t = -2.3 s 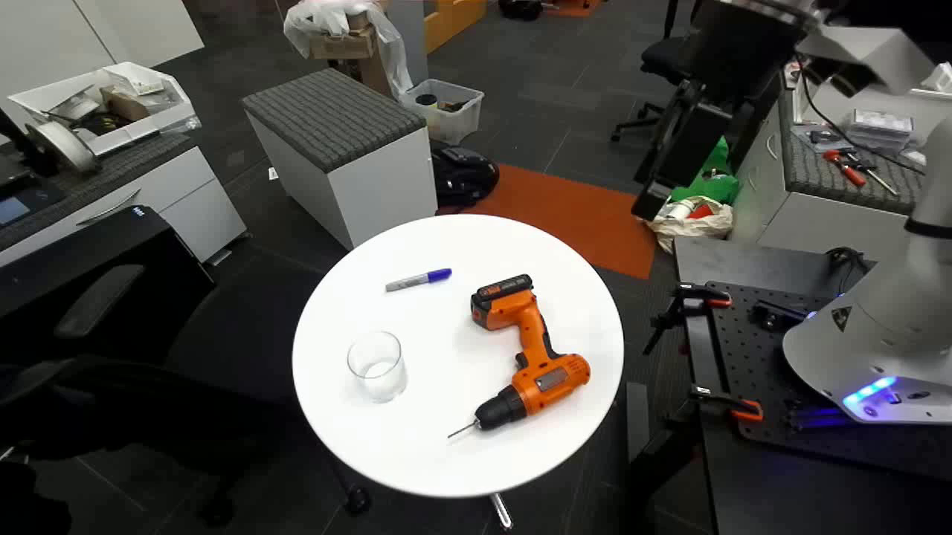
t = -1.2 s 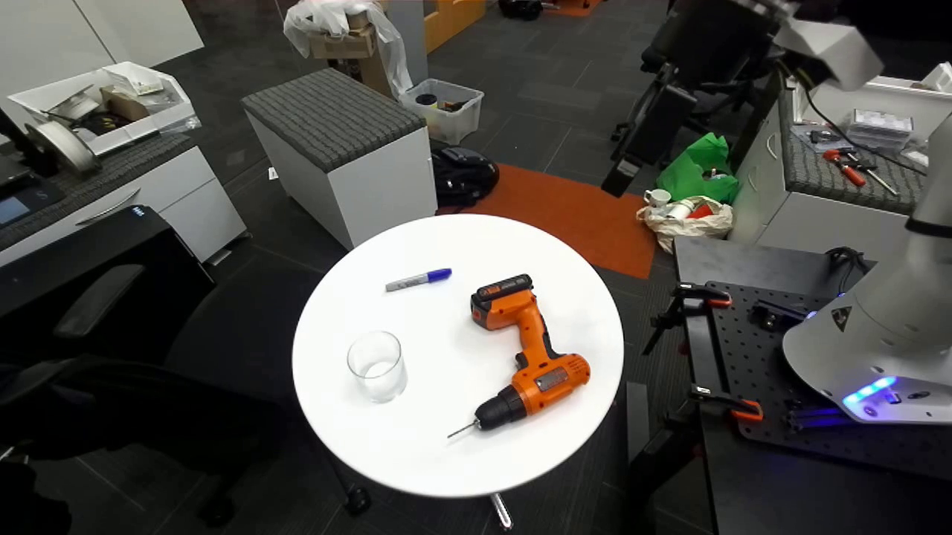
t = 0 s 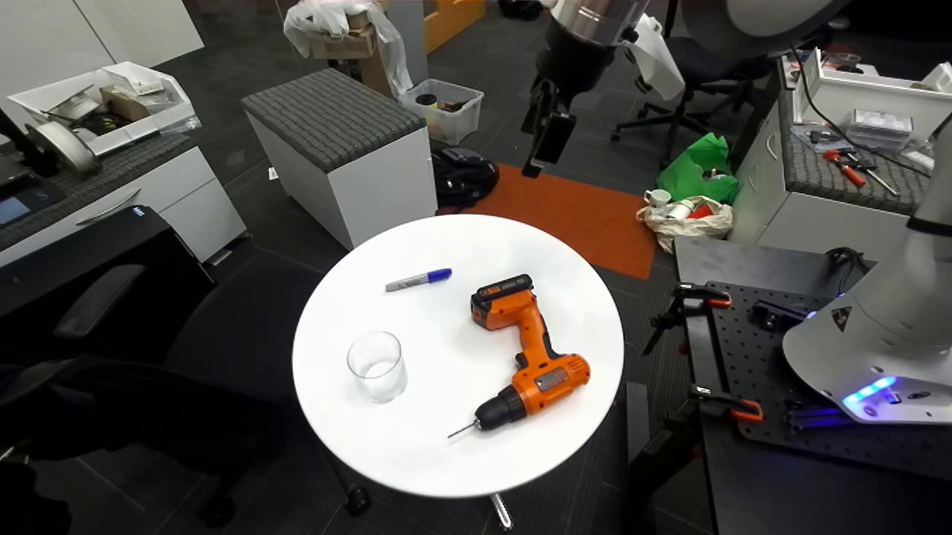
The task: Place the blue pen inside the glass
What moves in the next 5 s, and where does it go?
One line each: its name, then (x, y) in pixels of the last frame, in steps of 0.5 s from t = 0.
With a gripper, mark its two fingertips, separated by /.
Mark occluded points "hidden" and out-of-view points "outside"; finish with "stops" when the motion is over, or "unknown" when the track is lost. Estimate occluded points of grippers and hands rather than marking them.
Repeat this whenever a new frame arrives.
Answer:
gripper: (526, 132)/(528, 172) (487, 176)/(493, 217) (467, 191)/(471, 230) (460, 199)/(463, 236) (460, 202)/(464, 239) (459, 209)/(464, 246) (444, 223)/(453, 259) (433, 233)/(441, 268) (426, 246)/(433, 279) (425, 255)/(432, 287) (424, 258)/(431, 289)

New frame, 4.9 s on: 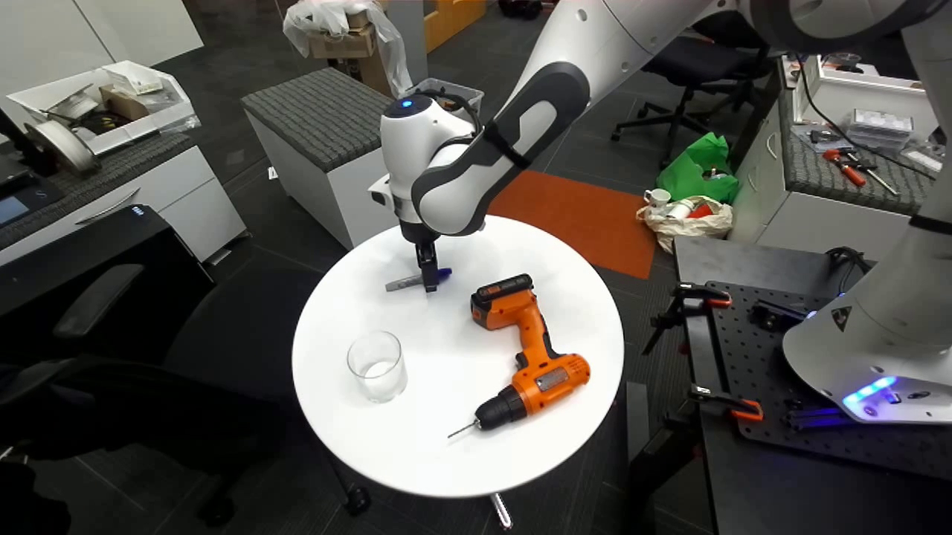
gray pen with blue cap: (418, 279) (418, 279) (418, 279) (416, 278) (402, 265) (390, 249) (383, 256) (377, 274) (376, 289) (388, 298) (399, 311)
gripper: (424, 257)/(432, 288) (425, 263)/(431, 291) (426, 272)/(430, 289) (423, 275)/(425, 283) (409, 264)/(410, 272) (398, 244)/(400, 253) (385, 243)/(388, 253) (379, 264)/(383, 276) (386, 281)/(391, 293) (399, 288)/(405, 301) (411, 299)/(418, 312)

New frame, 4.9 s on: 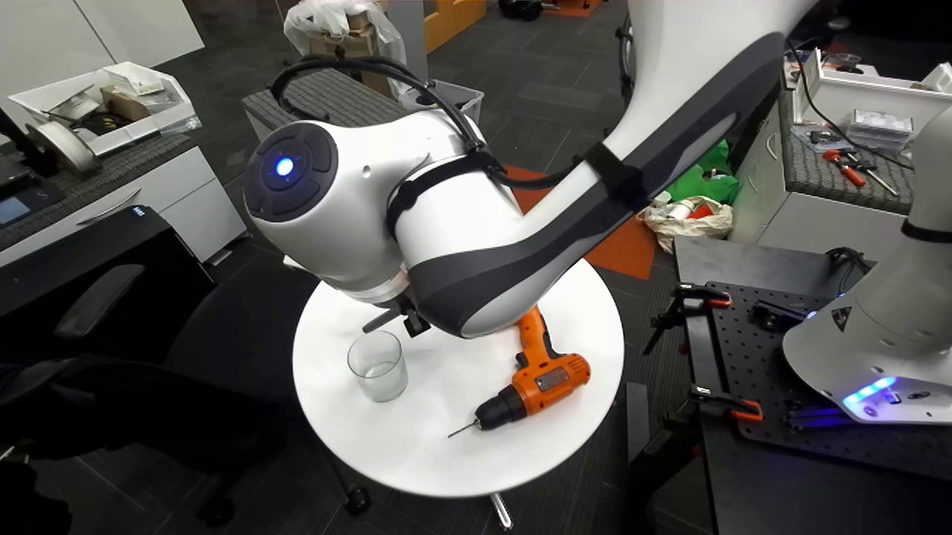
gray pen with blue cap: (399, 309) (408, 321) (410, 327) (406, 329) (403, 330) hidden hidden hidden hidden hidden hidden
gripper: (410, 298)/(417, 310) (421, 307)/(428, 319) (427, 311)/(435, 322) (419, 310)/(428, 321) (408, 310)/(417, 320) (404, 311)/(414, 321) (399, 314)/(409, 324) (391, 323)/(401, 333) (380, 324)/(403, 345) (363, 320)/(405, 359) (353, 305)/(394, 346)

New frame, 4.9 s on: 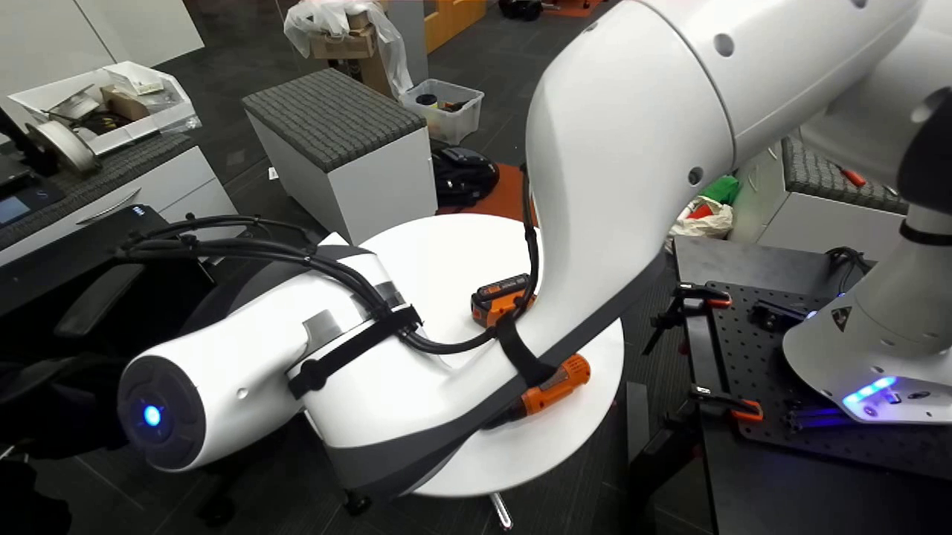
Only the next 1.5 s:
gripper: (355, 311)/(397, 351) (346, 268)/(383, 313) (362, 214)/(380, 265) (392, 188)/(393, 232)

